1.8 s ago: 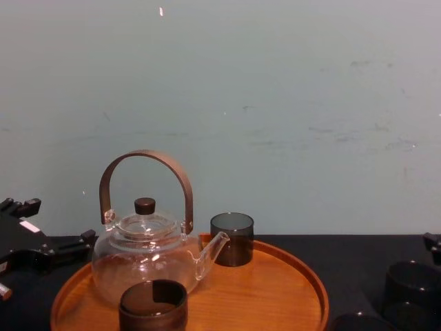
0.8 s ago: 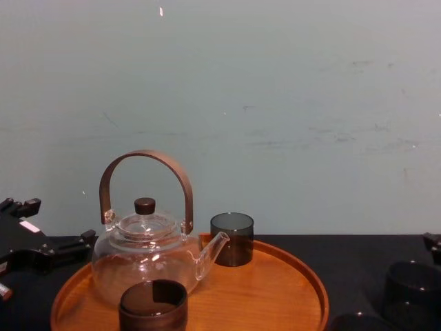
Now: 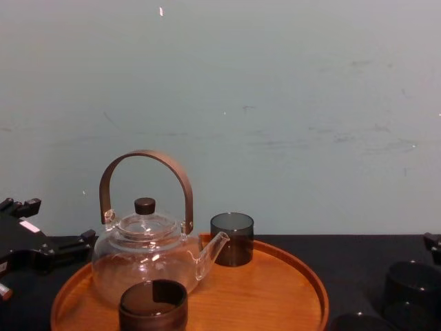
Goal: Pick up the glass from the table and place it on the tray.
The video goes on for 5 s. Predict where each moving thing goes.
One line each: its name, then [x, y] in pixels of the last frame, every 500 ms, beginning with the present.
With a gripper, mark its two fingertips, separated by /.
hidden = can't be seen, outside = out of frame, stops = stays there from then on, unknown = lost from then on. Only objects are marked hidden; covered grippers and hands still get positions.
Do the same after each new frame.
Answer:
right gripper: [440, 210]/[427, 239] [440, 215]/[418, 246] [440, 232]/[411, 265] [440, 254]/[402, 293] [438, 274]/[389, 320] [431, 296]/[380, 330] [423, 316]/[373, 330] [415, 326]/[366, 330] [406, 329]/[356, 330] [396, 330]/[346, 330] [382, 325]/[333, 330]

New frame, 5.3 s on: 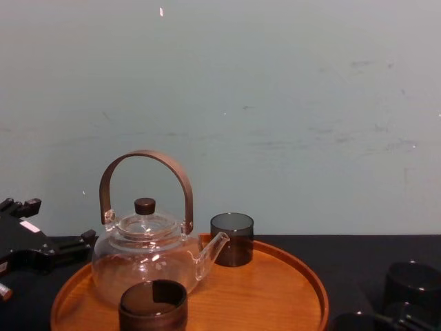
smoky glass cup: [361, 330] [361, 330] [361, 330] [361, 330] [361, 328] [358, 314] [330, 298] [291, 291] [267, 291] [260, 295] [260, 302]
right gripper: [377, 323]/[327, 330] [374, 322]/[325, 330] [373, 325]/[329, 330] [371, 325]/[329, 330] [370, 326]/[329, 330] [367, 300]/[324, 323] [338, 275]/[295, 310] [300, 266]/[257, 302] [277, 265]/[235, 302] [270, 271]/[228, 307] [270, 278]/[229, 314]

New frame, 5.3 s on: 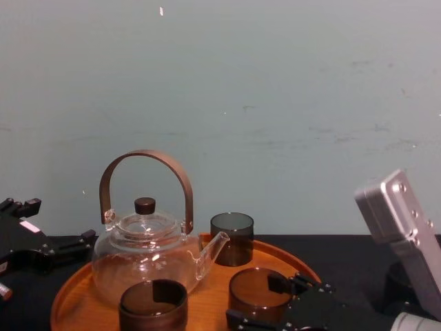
right gripper: [270, 282]/[229, 318] [271, 282]/[230, 318] [283, 286]/[240, 322] [298, 291]/[253, 327] [320, 292]/[275, 329] [370, 281]/[334, 319] [421, 270]/[393, 309] outside [440, 252]/[438, 289] [440, 254]/[421, 291] [440, 256]/[409, 292]

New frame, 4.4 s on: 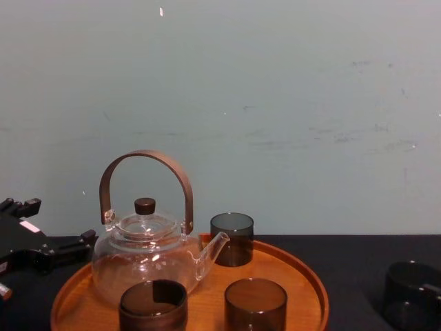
smoky glass cup: [415, 296] [415, 296] [415, 296] [415, 295] [416, 294] [417, 293] [417, 293] [396, 280] [369, 264] [342, 248] [323, 242]
right gripper: [440, 254]/[423, 291] [440, 255]/[411, 292] [440, 257]/[402, 291] [440, 262]/[398, 288] [437, 268]/[394, 284] [436, 269]/[395, 284] [435, 269]/[395, 283] [413, 255]/[378, 274] [385, 237]/[355, 261] [357, 220]/[333, 249] [336, 214]/[316, 246]

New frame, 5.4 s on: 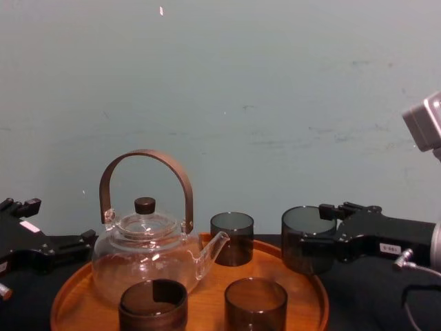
smoky glass cup: [309, 240] [300, 239] [287, 241] [281, 251] [280, 259] [280, 265] [279, 271] stops
right gripper: [321, 212]/[302, 245] [311, 211]/[293, 244] [298, 213]/[282, 246] [292, 223]/[276, 255] [291, 230]/[275, 263] [292, 232]/[268, 261] [295, 232]/[265, 258] [312, 222]/[279, 249] [336, 207]/[301, 235] outside outside

